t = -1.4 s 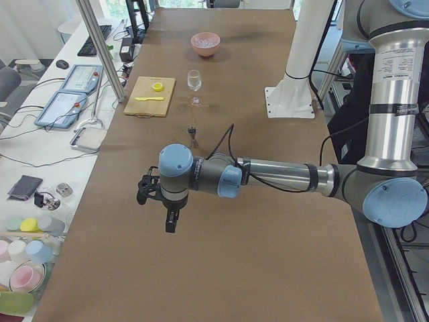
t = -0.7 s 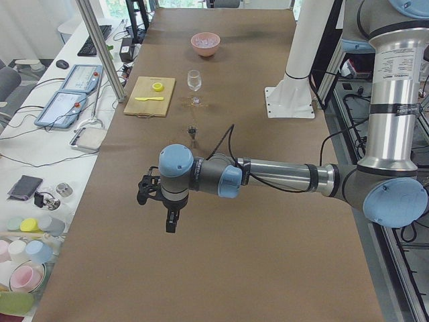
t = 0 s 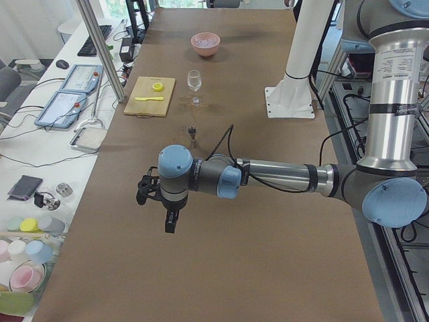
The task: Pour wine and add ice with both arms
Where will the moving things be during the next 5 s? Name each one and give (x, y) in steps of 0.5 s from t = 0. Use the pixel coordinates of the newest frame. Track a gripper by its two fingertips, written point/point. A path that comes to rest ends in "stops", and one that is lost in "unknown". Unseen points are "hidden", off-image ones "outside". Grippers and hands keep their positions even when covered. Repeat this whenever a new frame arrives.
robot's left gripper: (172, 228)/(177, 205) (169, 225)/(175, 201) (168, 220)/(176, 197) (167, 217)/(175, 195) (166, 211)/(175, 189) (169, 176)/(174, 156) (186, 141)/(184, 124) (200, 129)/(196, 114) (215, 119)/(210, 107) (220, 126)/(212, 115) (218, 132)/(210, 121)

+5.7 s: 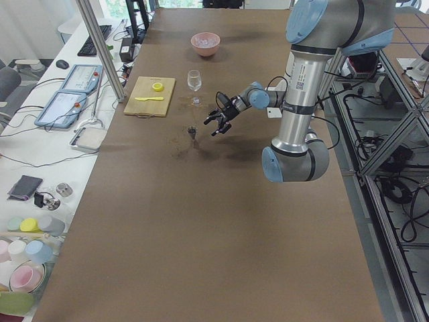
steel jigger: (193, 137) (193, 137) (193, 137) (193, 137) (193, 136) (192, 134) (192, 117) (191, 99) (193, 80) (198, 72) (202, 67)
robot's left gripper: (211, 136)/(204, 126) (208, 140)/(202, 130) (200, 145)/(193, 135) (195, 144)/(188, 135) (191, 145)/(187, 139) (189, 140)/(187, 137) (186, 128)/(185, 124) (186, 106)/(185, 103) (190, 84)/(190, 81) (198, 74)/(198, 71) (200, 67)/(201, 65)

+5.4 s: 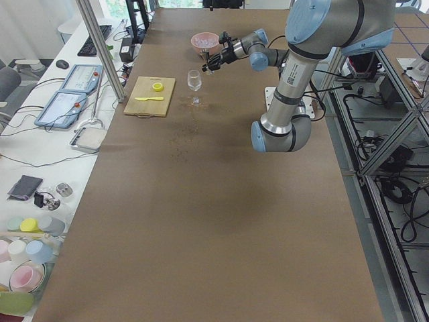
steel jigger: (206, 62) (207, 63) (208, 64) (206, 66) (205, 66) (205, 64) (205, 63) (204, 61) (204, 59) (202, 56) (200, 53)
robot's left gripper: (202, 70)/(203, 68) (206, 74)/(207, 72) (205, 73)/(206, 71) (203, 76)/(204, 75) (203, 75)/(204, 75) (203, 75)/(204, 75) (203, 73)/(204, 74) (203, 73)/(204, 74) (202, 66)/(203, 68) (198, 63)/(199, 65) (196, 59)/(198, 62)

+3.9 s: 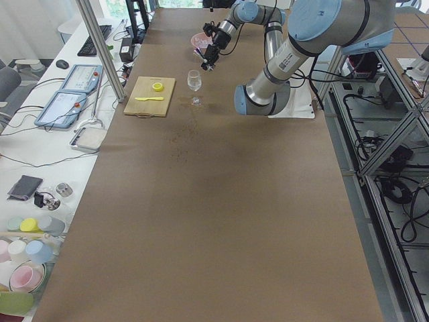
steel jigger: (204, 59) (202, 56) (200, 53) (199, 51) (199, 49) (198, 49) (191, 50) (184, 52) (181, 72) (177, 86) (176, 99)
robot's left gripper: (202, 67)/(204, 69) (198, 63)/(200, 66) (196, 60)/(198, 63) (196, 58)/(198, 61) (196, 57)/(198, 60) (195, 56)/(197, 58) (191, 49)/(192, 52) (182, 62)/(183, 63) (178, 82)/(179, 81) (176, 98)/(177, 96) (170, 110)/(170, 107)

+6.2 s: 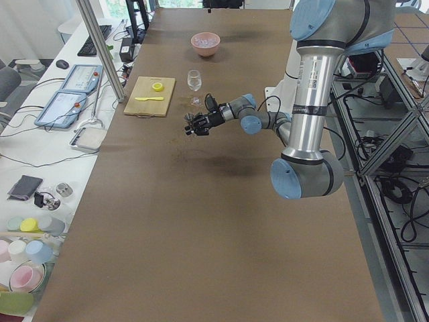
steel jigger: (191, 125) (196, 135) (200, 134) (202, 133) stops
robot's left gripper: (189, 138)/(188, 134) (192, 144)/(191, 140) (196, 141)/(195, 138) (197, 138)/(197, 134) (198, 139)/(197, 135) (198, 140)/(197, 136) (201, 143)/(198, 133) (202, 142)/(199, 129) (207, 138)/(204, 126) (218, 136)/(216, 124) (228, 128)/(225, 115)

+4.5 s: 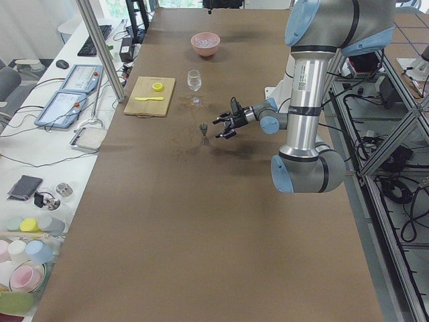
robot's left gripper: (217, 136)/(215, 124) (227, 129)/(225, 116) (230, 111)/(228, 98) (209, 107)/(209, 96) (176, 124)/(181, 112) (161, 130)/(167, 118) stops
robot's right gripper: (211, 14)/(213, 10) (210, 15)/(211, 10) (208, 14)/(208, 9) (208, 16)/(207, 11) (204, 25)/(202, 18) (204, 38)/(200, 31) (205, 44)/(200, 38) (208, 47)/(203, 41) stops

